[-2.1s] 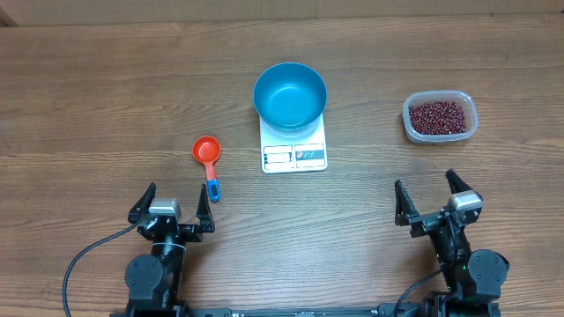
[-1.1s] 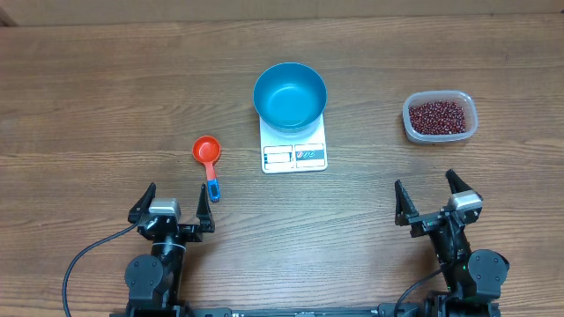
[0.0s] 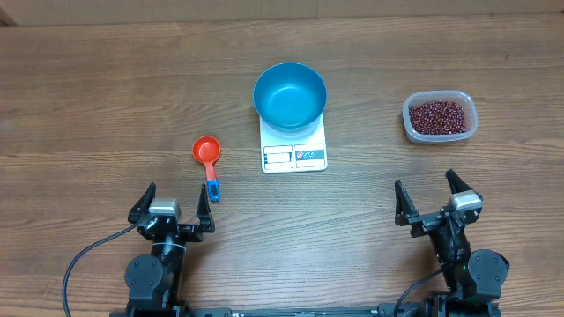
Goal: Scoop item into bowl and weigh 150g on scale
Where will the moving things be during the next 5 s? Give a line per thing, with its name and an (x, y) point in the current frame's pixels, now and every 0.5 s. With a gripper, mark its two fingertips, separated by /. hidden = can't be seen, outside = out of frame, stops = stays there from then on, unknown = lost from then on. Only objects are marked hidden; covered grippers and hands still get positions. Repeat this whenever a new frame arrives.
robot's left gripper: (156, 185)/(203, 186) (156, 185)/(203, 186) (156, 185)/(203, 186) (156, 186)/(203, 187) (139, 193)/(191, 192) (129, 159)/(184, 157) (149, 120)/(198, 118) (167, 138)/(210, 136) (168, 152)/(209, 149) stops

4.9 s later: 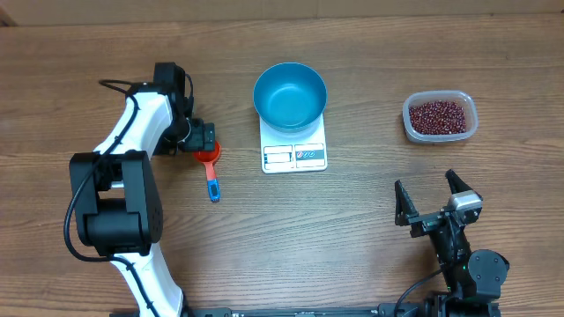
red measuring scoop with blue handle: (208, 163) (209, 162) (203, 160) (205, 159) (206, 136) (206, 113) (212, 113) (219, 120) (226, 122) (235, 119) (245, 112)
robot's left gripper: (171, 152)/(209, 149) (173, 155)/(211, 152) (187, 153)/(200, 152) (191, 151)/(192, 151) (187, 147)/(187, 147) (189, 107)/(189, 107) (189, 111)/(190, 111) (191, 113)/(192, 113) (200, 115)/(201, 114) (210, 114)/(210, 114) (214, 114)/(214, 114)
robot's right gripper: (399, 183)/(446, 171) (399, 183)/(446, 171) (399, 183)/(446, 171) (399, 183)/(446, 171) (399, 183)/(446, 171) (399, 183)/(446, 171) (399, 183)/(446, 171) (399, 182)/(446, 171) (403, 179)/(451, 169) (407, 176)/(454, 165) (405, 135)/(444, 124)

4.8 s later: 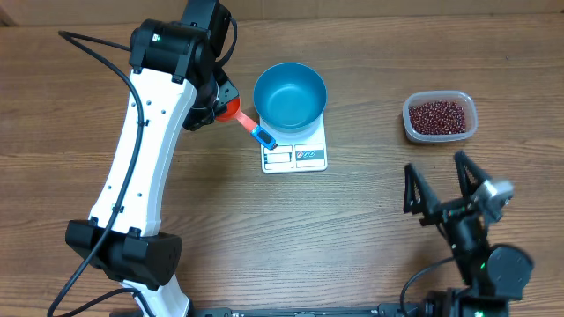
red measuring scoop with blue handle: (241, 117) (251, 104) (277, 85) (319, 96) (330, 98) (332, 97) (333, 98) (332, 102) (339, 112) (422, 126) (446, 128)
robot's left gripper: (212, 114)/(212, 114) (225, 105)/(225, 105) (251, 92)/(251, 91) (297, 100)/(297, 99) (302, 102)/(302, 102) (303, 100)/(304, 100) (285, 118)/(319, 80) (277, 114)/(318, 83) (243, 110)/(294, 90) (236, 108)/(283, 91) (275, 99)/(276, 99)
robot's right gripper: (411, 163)/(456, 151) (378, 111)/(399, 91) (368, 104)/(368, 109) (349, 103)/(350, 110) (349, 104)/(350, 108) (350, 105)/(350, 106) (350, 106)/(350, 106) (350, 110)/(350, 110) (358, 120)/(358, 120) (427, 131)/(427, 131) (455, 135)/(456, 135)

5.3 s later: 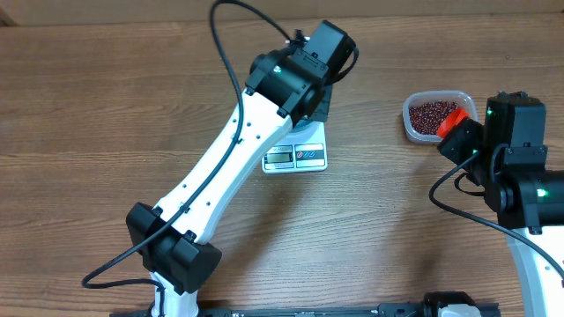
robot's left gripper: (299, 99)/(300, 99) (319, 118)/(319, 118) (309, 148)/(309, 148) (302, 157)/(303, 157) (298, 150)/(299, 151) (301, 145)/(301, 145) (301, 147)/(301, 147) (298, 148)/(298, 149) (298, 150)/(298, 150) (298, 150)/(299, 150) (299, 154)/(299, 154)

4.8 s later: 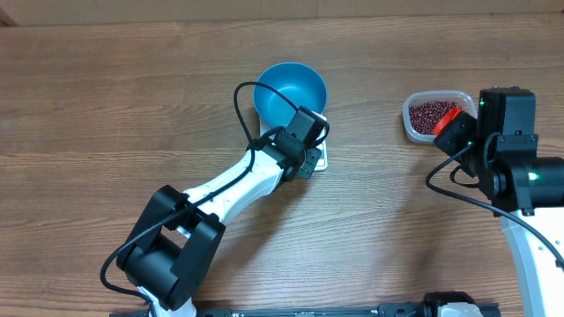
robot's left gripper: (300, 151)/(300, 151) (300, 155)/(300, 155) (299, 153)/(299, 153) (299, 153)/(299, 153) (299, 151)/(299, 151) (299, 152)/(299, 152) (300, 151)/(301, 151) (300, 153)/(300, 153) (295, 142)/(312, 152) (236, 137)/(282, 159) (221, 126)/(267, 143)

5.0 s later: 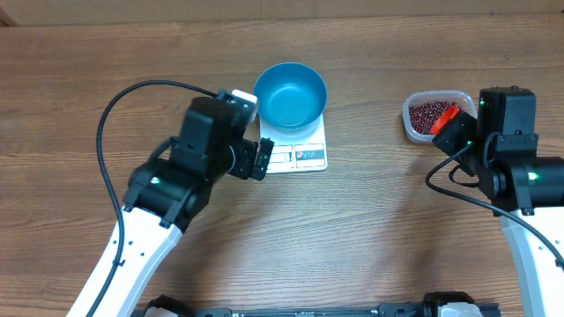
red measuring scoop with blue handle: (453, 128) (453, 128) hidden hidden hidden hidden hidden hidden hidden hidden (447, 117)
robot's right gripper: (451, 132)/(451, 132) (451, 133)/(451, 133) (459, 137)/(459, 137) (464, 121)/(464, 122) (467, 111)/(467, 111) (464, 115)/(464, 115) (457, 117)/(457, 117) (452, 121)/(452, 121) (440, 121)/(441, 121) (445, 122)/(445, 122) (435, 121)/(435, 121)

